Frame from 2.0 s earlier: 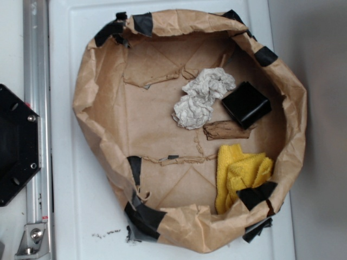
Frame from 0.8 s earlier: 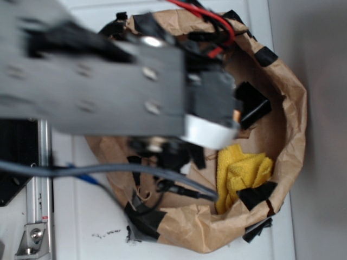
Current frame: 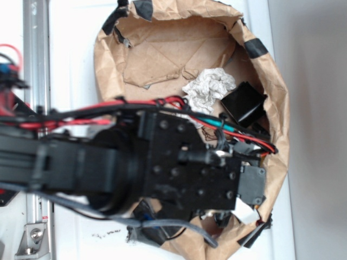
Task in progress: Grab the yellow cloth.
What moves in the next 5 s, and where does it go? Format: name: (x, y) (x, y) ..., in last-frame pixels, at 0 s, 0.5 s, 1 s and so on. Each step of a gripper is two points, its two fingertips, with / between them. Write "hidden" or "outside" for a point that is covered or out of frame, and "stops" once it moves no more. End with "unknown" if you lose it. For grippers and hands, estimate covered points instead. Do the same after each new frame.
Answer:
black robot gripper: (228, 206)/(245, 147) (228, 201)/(241, 154) (228, 196)/(237, 160) (193, 179)/(208, 140) (165, 171)/(192, 114) (211, 192)/(250, 123) (224, 200)/(260, 146) (229, 201)/(257, 159) (232, 196)/(247, 171) (192, 173)/(205, 147) (178, 171)/(210, 106)

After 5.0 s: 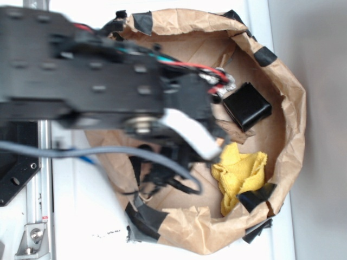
yellow cloth: (239, 177) (239, 181) (240, 186) (239, 185) (230, 180) (233, 173) (234, 168) (235, 170) (236, 171) (239, 175) (240, 180)
black wallet: (247, 105) (247, 105) (247, 105) (247, 105) (247, 105) (247, 105) (247, 105) (249, 97) (251, 89) (249, 92) (249, 92)
black robot gripper: (178, 171)/(210, 106) (205, 188)/(237, 130) (233, 205)/(263, 154) (233, 193)/(246, 172) (211, 185)/(221, 165) (189, 179)/(214, 132) (178, 171)/(210, 108) (194, 183)/(229, 110) (210, 195)/(247, 111) (223, 202)/(254, 146) (239, 196)/(253, 171)

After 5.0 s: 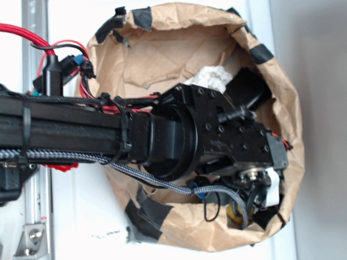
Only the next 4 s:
yellow cloth: (240, 180) (238, 173) (236, 170) (236, 170) (236, 170) (240, 175) (242, 178) (226, 191) (209, 184)
black robot gripper: (239, 196)/(253, 171) (195, 184)/(208, 159) (158, 168)/(176, 108) (200, 181)/(212, 108) (239, 176)/(241, 106) (249, 193)/(250, 131) (249, 201)/(252, 169) (223, 210)/(227, 184) (194, 184)/(201, 164)

